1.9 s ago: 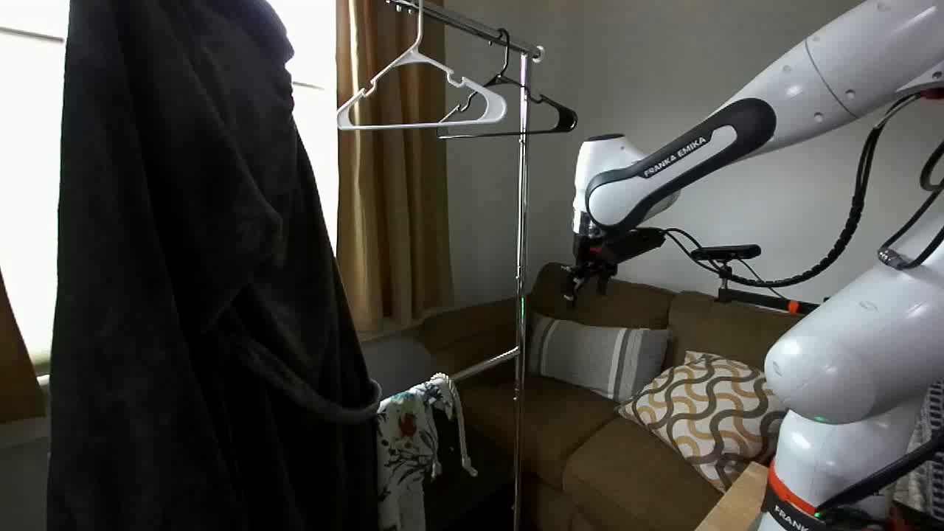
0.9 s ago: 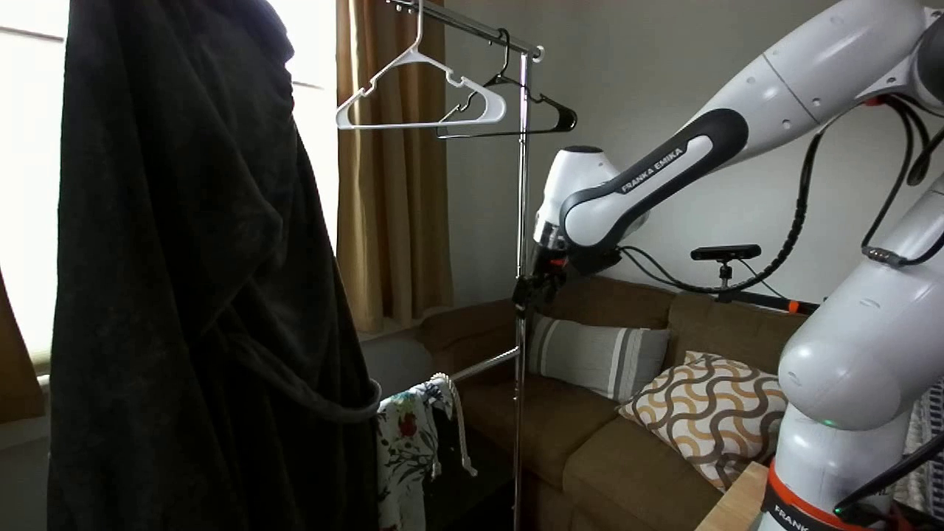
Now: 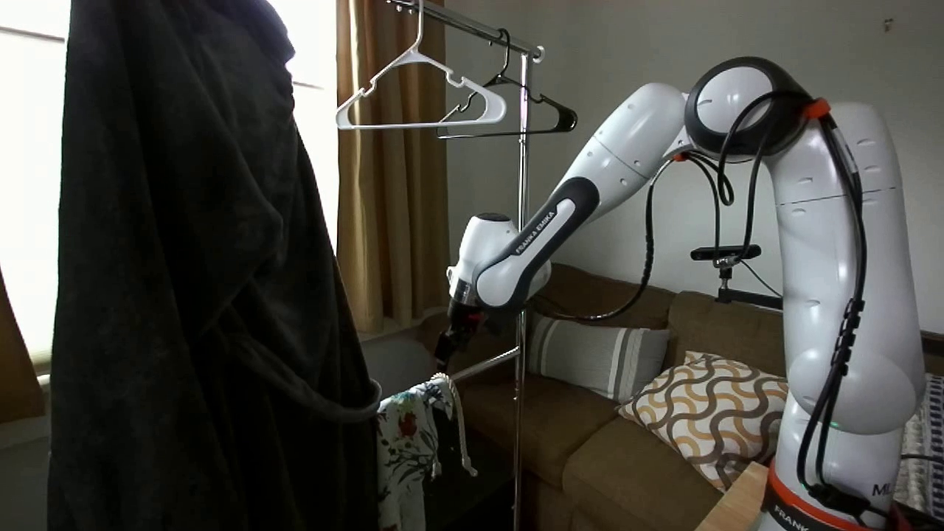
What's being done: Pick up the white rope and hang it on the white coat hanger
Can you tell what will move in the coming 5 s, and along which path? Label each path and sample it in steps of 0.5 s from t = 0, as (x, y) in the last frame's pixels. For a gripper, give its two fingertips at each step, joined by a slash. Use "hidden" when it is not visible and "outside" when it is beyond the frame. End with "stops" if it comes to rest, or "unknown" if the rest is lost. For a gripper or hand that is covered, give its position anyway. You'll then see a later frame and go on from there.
white rope: (453, 420) (453, 420) (453, 420) (454, 415) (456, 374) (461, 313) (471, 253) (477, 203) (479, 165) (473, 137) (469, 113)
gripper: (461, 352)/(442, 371) (457, 358)/(438, 374) (452, 376)/(444, 382) (447, 378)/(444, 380) (463, 339)/(460, 340) (468, 279)/(465, 281) (487, 213)/(484, 214) (496, 163)/(493, 164) (499, 125)/(496, 127) (503, 88)/(500, 88) (500, 47)/(497, 45)

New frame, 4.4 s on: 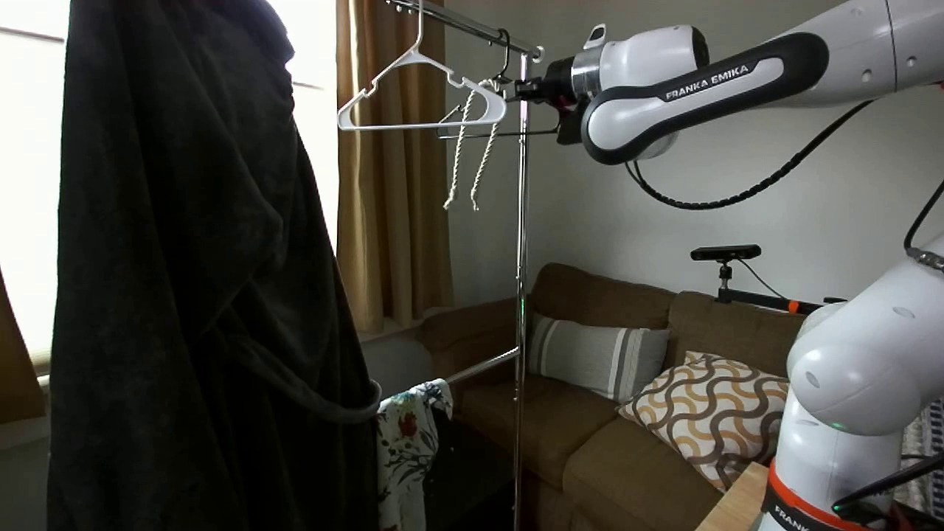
white rope: (474, 142) (469, 117) (465, 93) (462, 70) (463, 57) (449, 64) (446, 70) (453, 62) (458, 53) (453, 54) (425, 71)
gripper: (500, 97)/(496, 97) (505, 56)/(502, 54) (493, 34)/(490, 31) (494, 17)/(491, 15) outside (489, 7)/(488, 4) (483, 21)/(481, 17) (496, 11)/(495, 7) (503, 1)/outside (501, 4)/(501, 0) (464, 33)/(463, 29)

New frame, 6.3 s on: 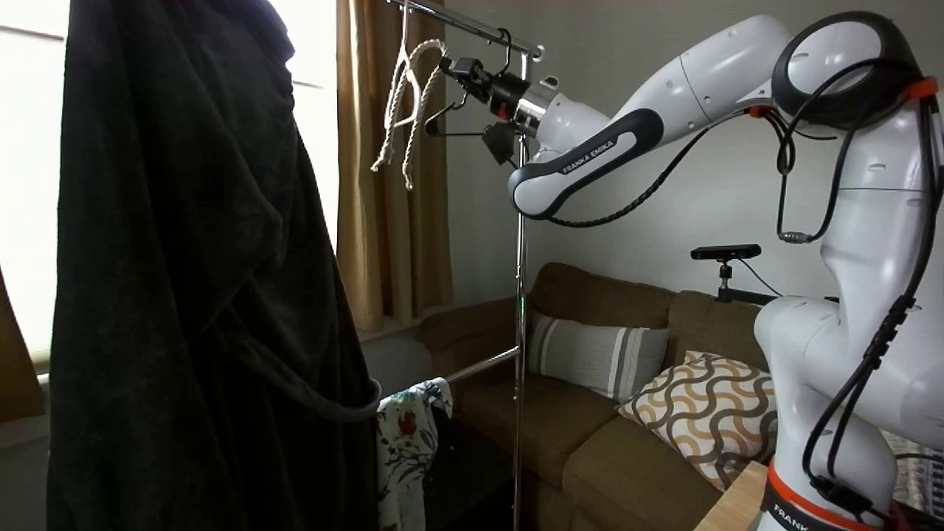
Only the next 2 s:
white rope: (409, 109) (403, 168) (395, 188) (401, 190) (391, 189)
white coat hanger: (403, 80) (419, 78) stops
gripper: (440, 67)/(439, 64) (420, 127)/(417, 125) (428, 141)/(415, 130) (469, 116)/(447, 101) (483, 175)/(459, 171)

